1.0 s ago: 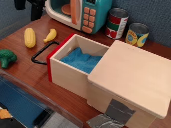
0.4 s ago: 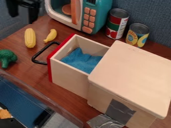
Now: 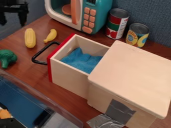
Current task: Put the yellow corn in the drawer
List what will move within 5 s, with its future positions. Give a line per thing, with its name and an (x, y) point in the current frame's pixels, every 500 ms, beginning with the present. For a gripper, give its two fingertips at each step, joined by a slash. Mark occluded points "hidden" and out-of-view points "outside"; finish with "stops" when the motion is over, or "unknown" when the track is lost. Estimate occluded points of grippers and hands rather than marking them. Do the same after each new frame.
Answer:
yellow toy corn: (30, 38) (30, 38) (30, 38) (24, 37) (26, 37) (24, 37) (28, 29) (47, 35) (69, 34) (70, 42) (71, 51)
black robot gripper: (3, 25)/(23, 26) (5, 34)/(24, 33) (11, 36)/(31, 34) (14, 40)/(32, 40) (16, 43)/(34, 43) (17, 43)/(31, 43) (22, 34)/(39, 34) (40, 41)/(58, 41) (61, 40)/(80, 40) (46, 35)/(68, 36) (31, 30)/(56, 31)

